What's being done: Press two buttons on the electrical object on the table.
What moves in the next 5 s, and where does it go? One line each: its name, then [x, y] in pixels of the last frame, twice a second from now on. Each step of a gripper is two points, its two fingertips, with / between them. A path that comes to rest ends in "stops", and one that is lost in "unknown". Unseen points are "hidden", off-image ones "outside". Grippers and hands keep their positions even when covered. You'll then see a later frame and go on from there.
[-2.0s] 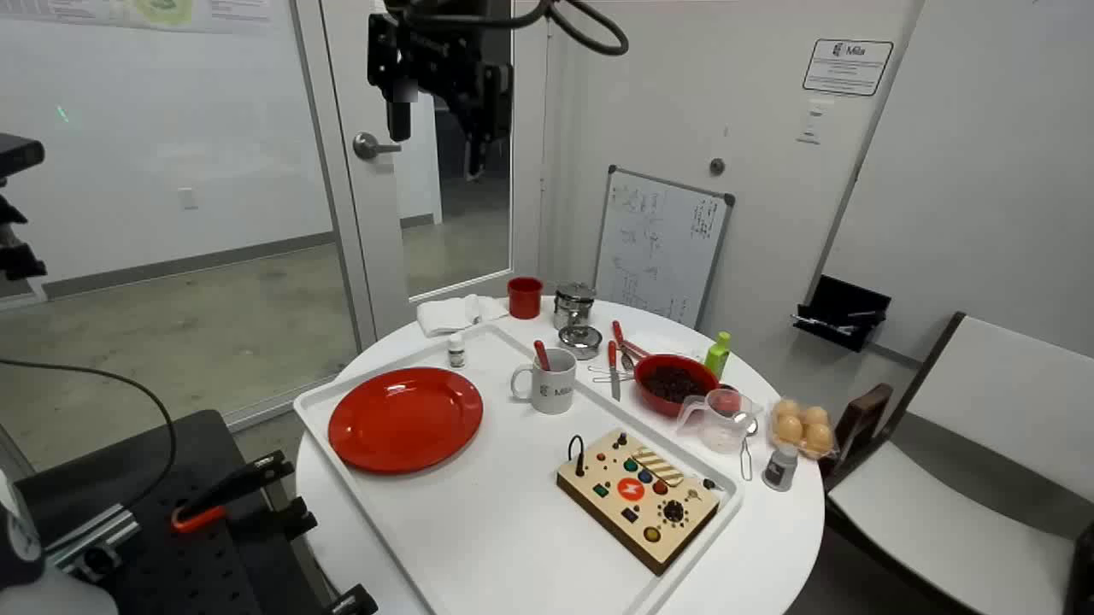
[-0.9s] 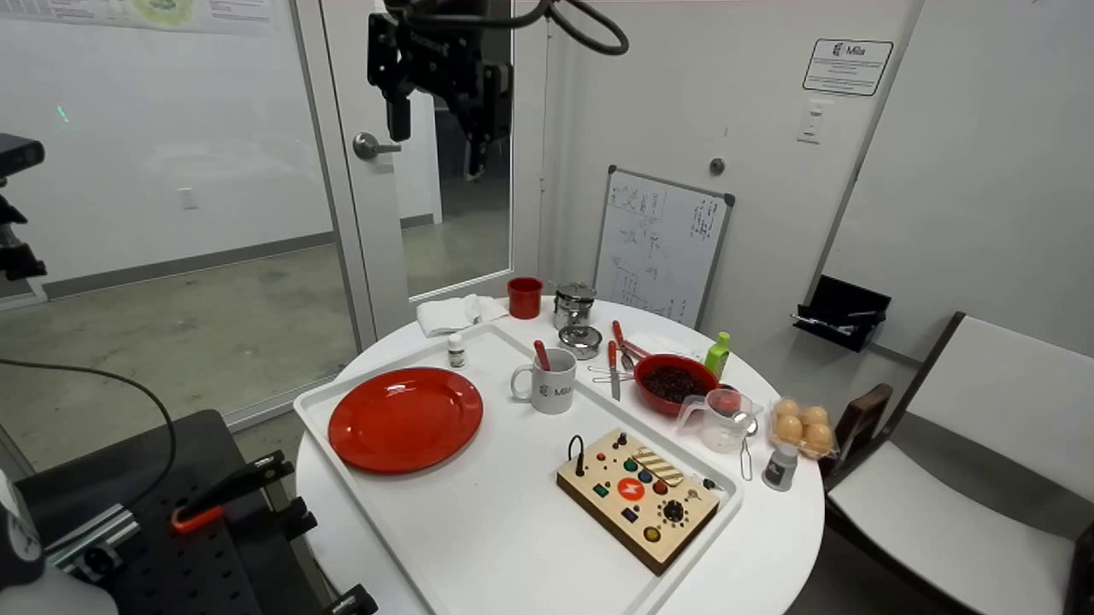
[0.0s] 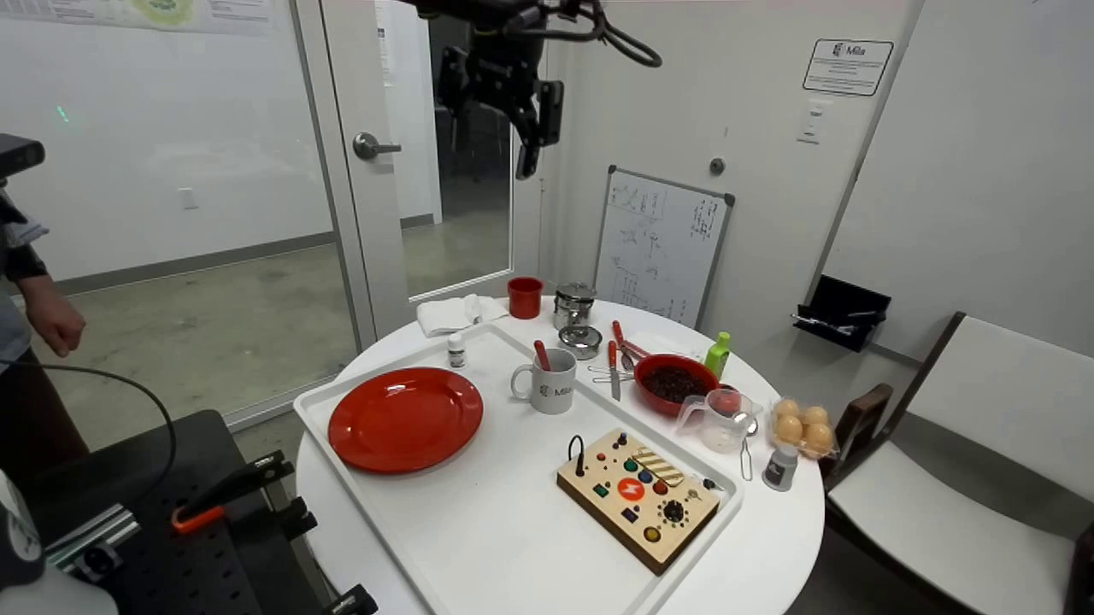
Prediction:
gripper: [523, 179]/[464, 154] [557, 233]/[510, 202] [558, 232]/[513, 201] [606, 325]/[571, 279] [600, 426]/[585, 373] [592, 415]/[587, 392] [626, 417]/[625, 416] [657, 458]/[657, 457] [653, 494]/[653, 494] [649, 498]/[649, 498] [633, 512]/[633, 511]

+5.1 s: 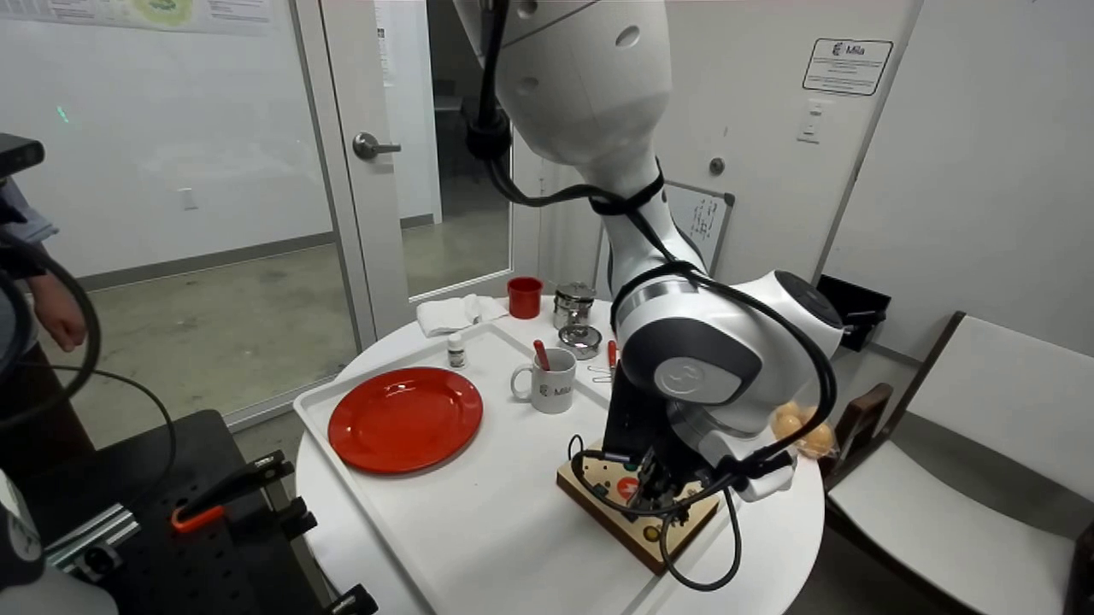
gripper: [633, 512]/[633, 512] [642, 515]/[643, 514] [649, 527]/[649, 526] [654, 533]/[654, 533] [652, 536]/[652, 535] [650, 535]/[650, 535] [650, 535]/[650, 535] [650, 536]/[650, 536] [651, 536]/[651, 536] [644, 538]/[644, 537] [632, 533]/[632, 532]

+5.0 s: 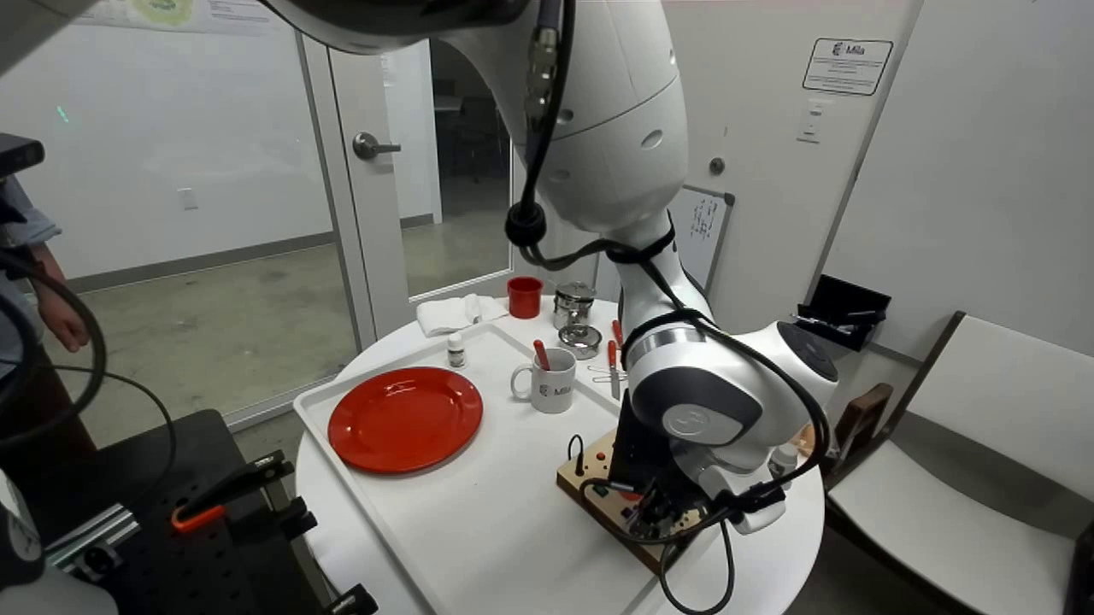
gripper: [632, 533]/[632, 532] [633, 500]/[633, 499] [630, 458]/[630, 457] [625, 426]/[625, 426] [624, 422]/[624, 422] [620, 421]/[620, 421] [616, 427]/[616, 427] [609, 432]/[609, 432] [602, 439]/[602, 438] [601, 443]/[601, 442] [601, 448]/[601, 447]

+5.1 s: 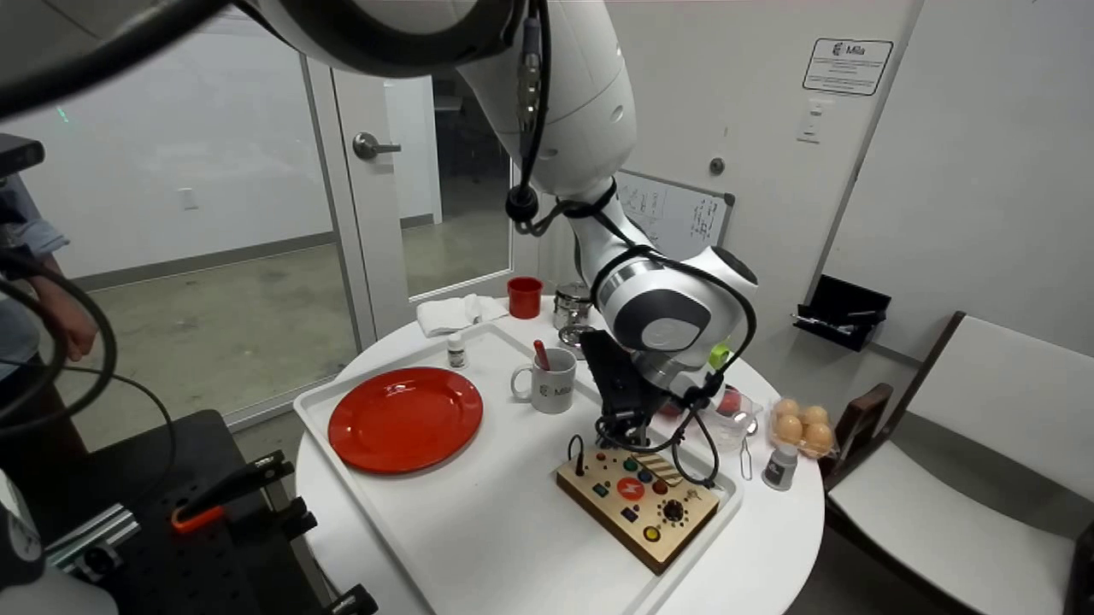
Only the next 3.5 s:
gripper: [601, 449]/[601, 448] [600, 452]/[599, 452] [598, 454]/[598, 454] [597, 454]/[597, 454] [598, 455]/[598, 455] [597, 458]/[597, 457] [603, 456]/[603, 455] [640, 433]/[640, 433]

